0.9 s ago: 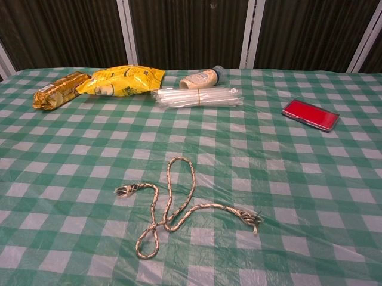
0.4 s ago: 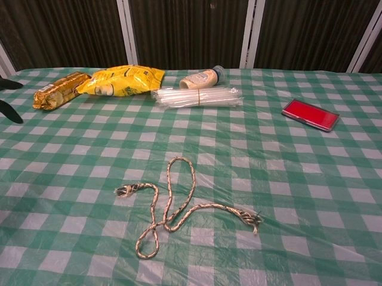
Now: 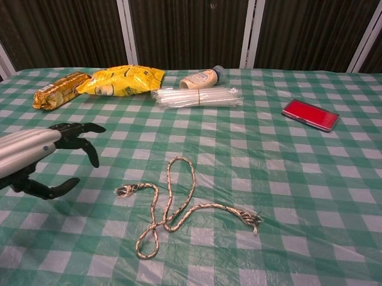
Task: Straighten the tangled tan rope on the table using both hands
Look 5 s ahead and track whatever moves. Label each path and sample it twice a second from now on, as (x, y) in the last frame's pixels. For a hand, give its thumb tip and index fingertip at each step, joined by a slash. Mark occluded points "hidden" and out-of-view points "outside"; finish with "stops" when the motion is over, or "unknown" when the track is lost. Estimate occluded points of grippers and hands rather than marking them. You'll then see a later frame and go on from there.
tan braided rope: (180, 209) (180, 209) (180, 209) (180, 209) (178, 209) (176, 209) (173, 208) (172, 207) (172, 207) (172, 205) (172, 193)
left robot hand: (78, 179)/(97, 166) (128, 186)/(140, 173) (133, 192)/(144, 180) (133, 192)/(137, 185) (124, 190)/(127, 185) (114, 188)/(117, 184) (106, 185)/(108, 181) (103, 182)/(105, 178) (101, 181)/(103, 177) (99, 179)/(102, 175) (84, 163)/(86, 160)
right robot hand: outside outside outside outside (381, 186)/(343, 156) (329, 205)/(305, 182) (268, 228)/(258, 213) (255, 227)/(244, 210) (251, 222)/(244, 211) (252, 216)/(248, 209) (269, 188)/(264, 181)

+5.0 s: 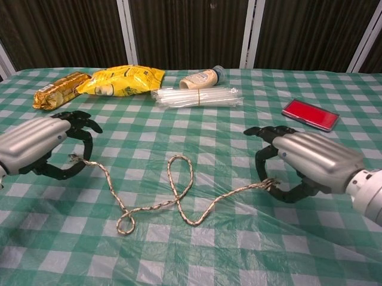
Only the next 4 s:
tan braided rope: (172, 193) (181, 164) (189, 156) (196, 150) (196, 153) (197, 162) stops
left robot hand: (84, 163)/(86, 160) (26, 133)/(27, 130) (9, 133)/(10, 129) (5, 136)/(7, 132) (4, 139)/(5, 135) (10, 145)/(11, 141) (13, 150)/(23, 127) (1, 126)/(2, 80) outside
right robot hand: (269, 188)/(264, 181) (341, 138)/(337, 132) (372, 142)/(371, 137) (381, 151)/(381, 146) (381, 161)/(381, 155) (381, 169)/(381, 163) (381, 178)/(381, 158) outside outside

